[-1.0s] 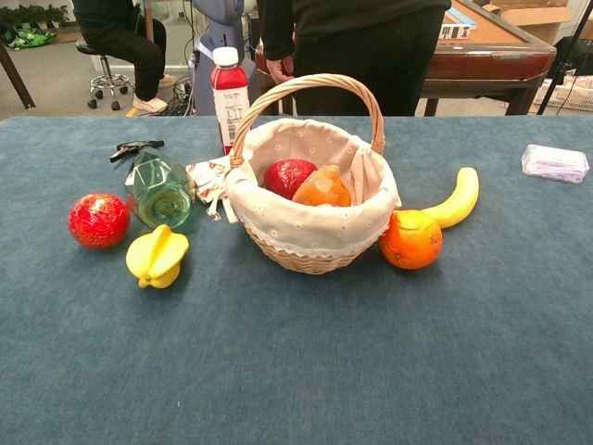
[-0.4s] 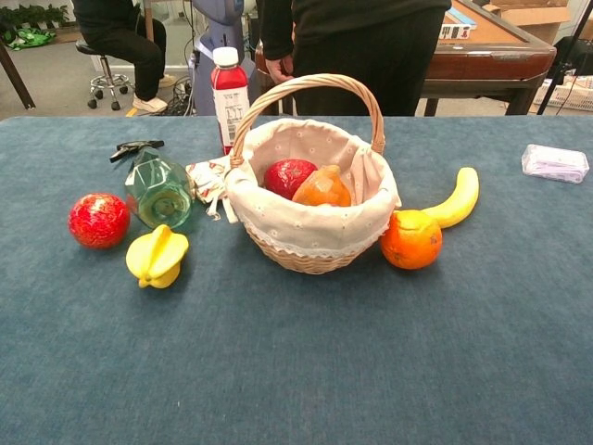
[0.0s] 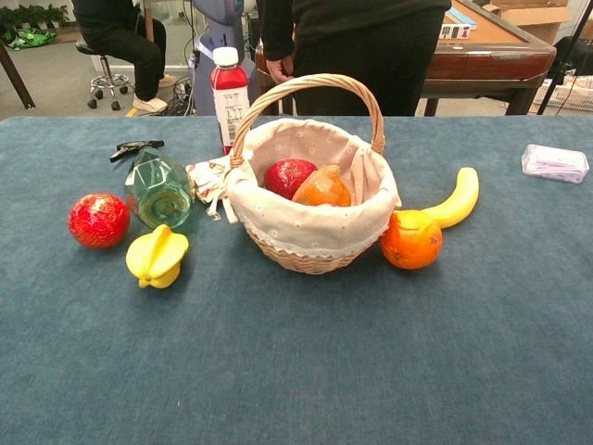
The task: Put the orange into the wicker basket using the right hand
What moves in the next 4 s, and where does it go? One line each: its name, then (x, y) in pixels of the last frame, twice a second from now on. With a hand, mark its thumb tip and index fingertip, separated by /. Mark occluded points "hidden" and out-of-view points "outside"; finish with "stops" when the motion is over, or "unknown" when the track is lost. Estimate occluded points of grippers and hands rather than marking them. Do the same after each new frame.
orange: (411, 239) (411, 239) (411, 239) (411, 241) (430, 226) (437, 182) (382, 166) (352, 179) (353, 182)
right robot hand: outside (536, 259)/(483, 175) (474, 265)/(433, 188) (440, 268)/(408, 202) (449, 251)/(420, 193) (459, 212)/(425, 145) (423, 184)/(385, 100) (420, 176)/(380, 72) outside

